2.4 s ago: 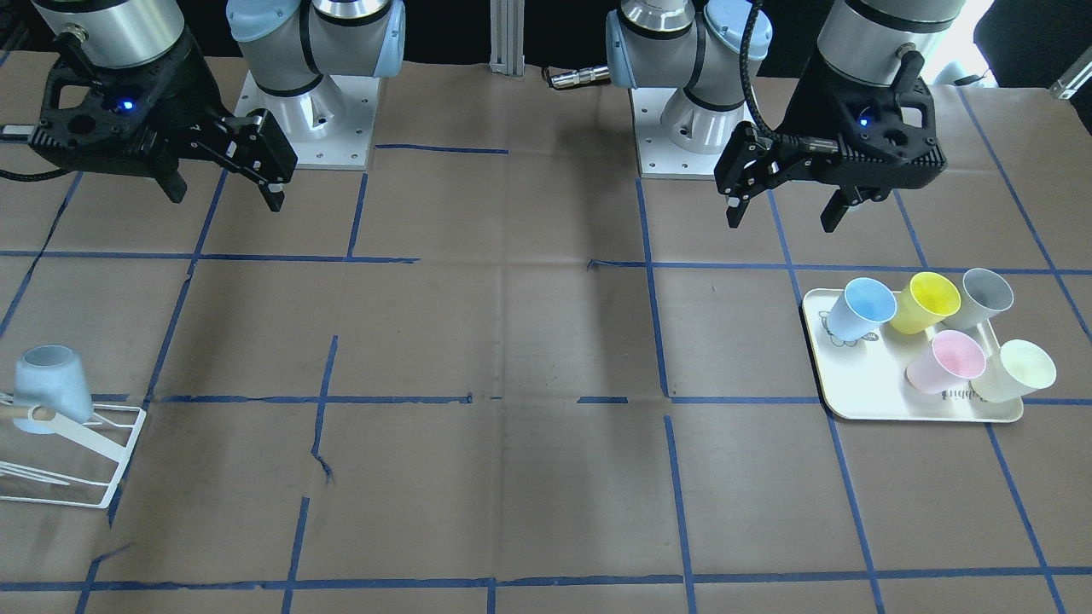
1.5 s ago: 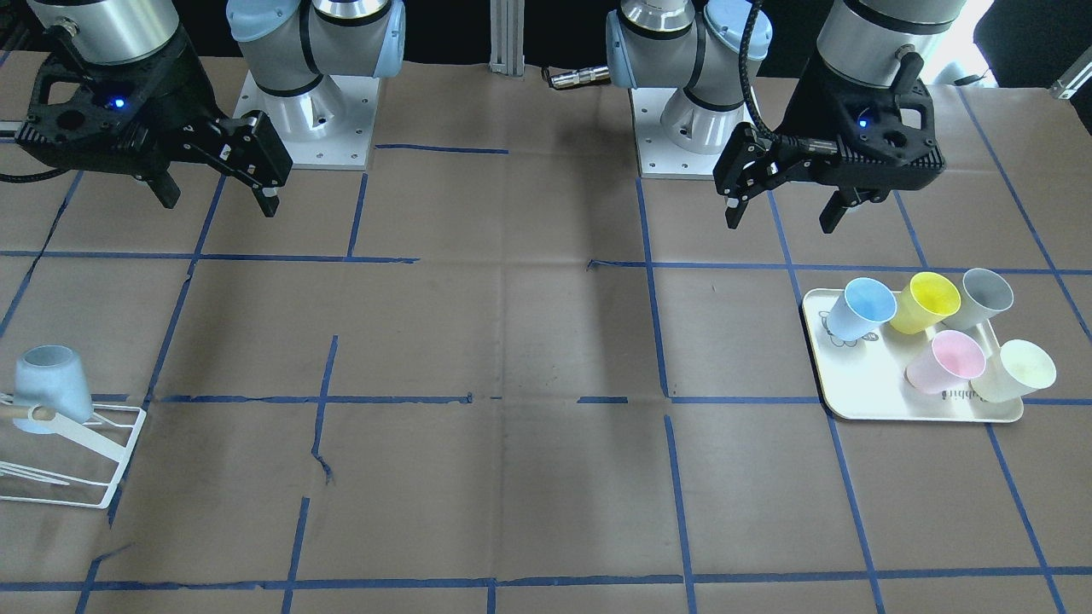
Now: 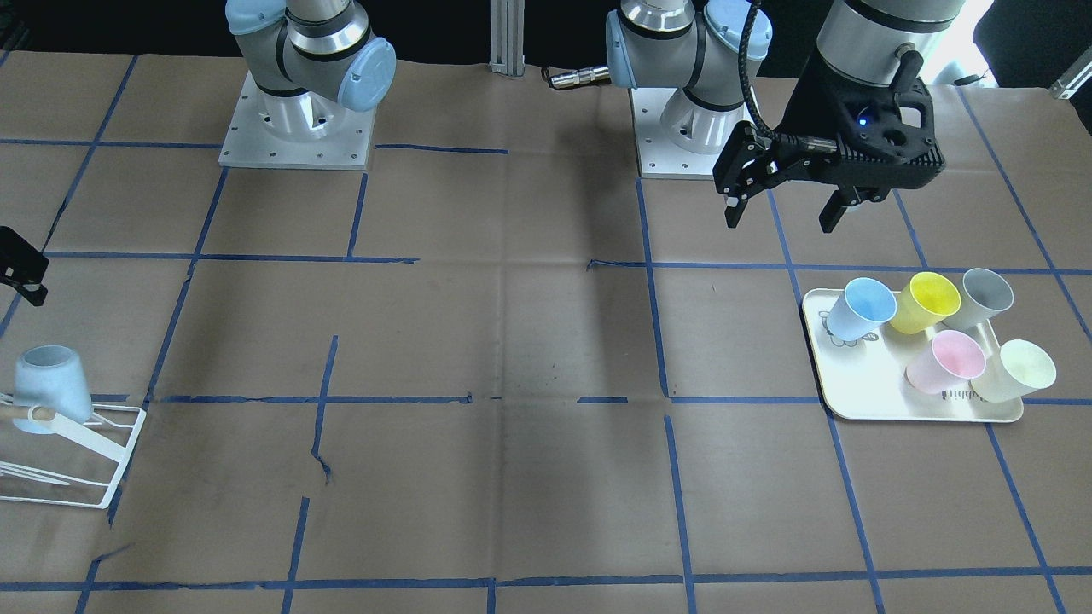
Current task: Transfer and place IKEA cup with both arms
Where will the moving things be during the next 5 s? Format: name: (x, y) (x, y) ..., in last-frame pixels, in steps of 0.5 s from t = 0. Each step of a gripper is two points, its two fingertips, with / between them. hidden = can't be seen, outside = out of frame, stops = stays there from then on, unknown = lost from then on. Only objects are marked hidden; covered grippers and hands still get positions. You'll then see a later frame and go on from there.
light blue cup: (53, 385) (53, 385) (51, 386) (46, 389) (40, 391) (27, 373) (66, 308) (151, 217) (219, 152) (273, 122) (340, 150)
robot's left gripper: (818, 228)/(732, 223) (818, 228)/(732, 223) (818, 228)/(732, 223) (818, 228)/(732, 223) (817, 229)/(732, 224) (817, 229)/(731, 224) (817, 226)/(732, 221) (808, 215)/(723, 206) (778, 209)/(699, 192) (741, 199)/(676, 165) (663, 176)/(625, 120)
robot's right gripper: (42, 300)/outside (90, 341)/(12, 340) (98, 362)/(21, 362) (98, 364)/(22, 365) (83, 369)/(29, 369) (50, 352)/outside (56, 280)/outside (144, 174)/(104, 190) (235, 85)/(225, 119) (237, 76)/(255, 117) (277, 103)/(300, 141)

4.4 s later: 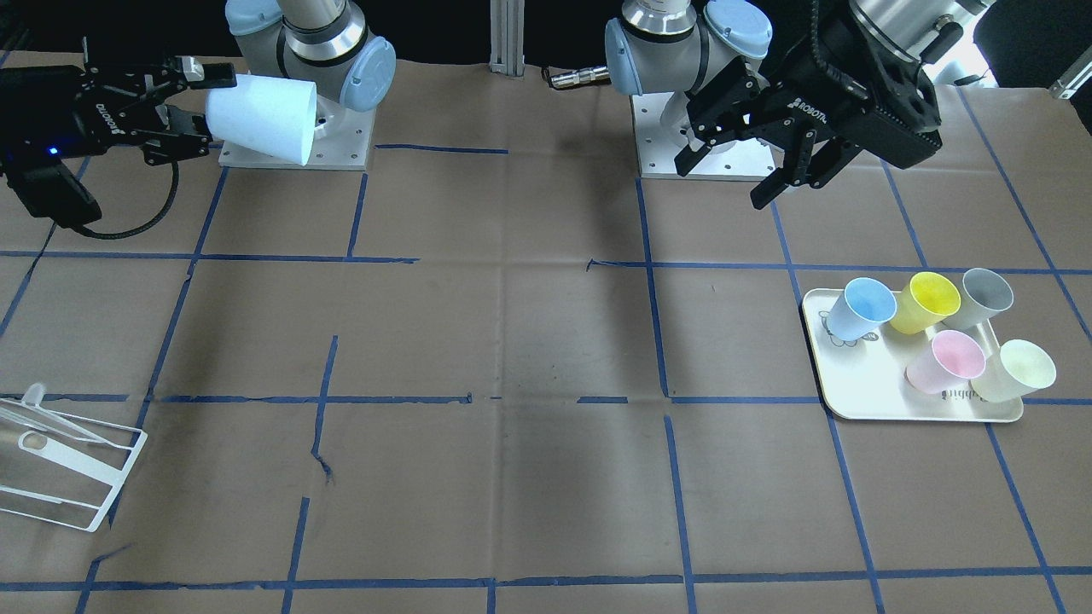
light blue cup: (263, 118) (330, 146) (394, 168) (450, 175) (454, 174) (455, 172) (456, 170) (460, 164) (463, 163) (524, 189) (646, 244)
robot's left gripper: (747, 202)/(679, 171) (680, 181)/(638, 128) (558, 136)/(530, 64) (517, 143)/(495, 75) (547, 197)/(532, 136) (518, 185)/(503, 121) (491, 165)/(474, 107) (477, 137)/(476, 133) (479, 135)/(478, 132) (499, 135)/(498, 133) (623, 211)/(622, 210)
robot's right gripper: (239, 74)/(253, 115) (262, 96)/(286, 134) (385, 131)/(397, 167) (431, 133)/(439, 170) (433, 128)/(441, 166) (434, 128)/(441, 166) (434, 127)/(441, 165) (433, 127)/(441, 166) (412, 120)/(426, 177) (298, 144)/(329, 201) (247, 188)/(257, 232)

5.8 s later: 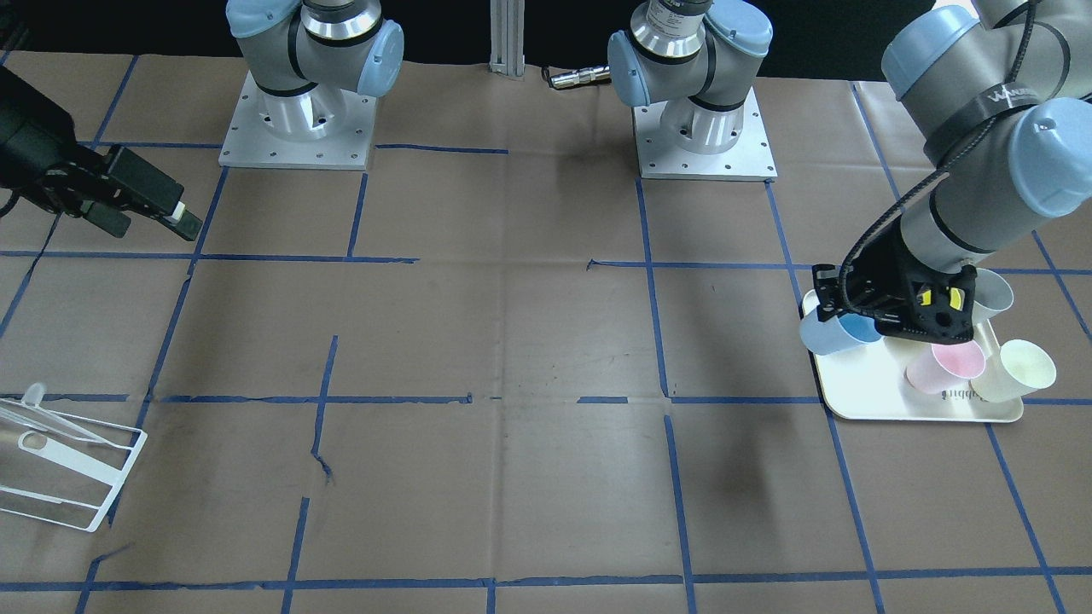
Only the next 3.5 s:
light blue cup: (838, 331) (858, 350) (878, 369) stops
robot's left gripper: (819, 315)/(817, 314) (873, 355)/(871, 355) (872, 365)/(870, 365) (871, 366)/(864, 365) (911, 343)/(854, 332) (872, 294)/(804, 283) (793, 240)/(715, 226) (780, 218)/(702, 201)
robot's right gripper: (199, 235)/(135, 232) (254, 223)/(170, 208) (277, 214)/(192, 202) (292, 210)/(206, 199) (277, 217)/(189, 204) stops

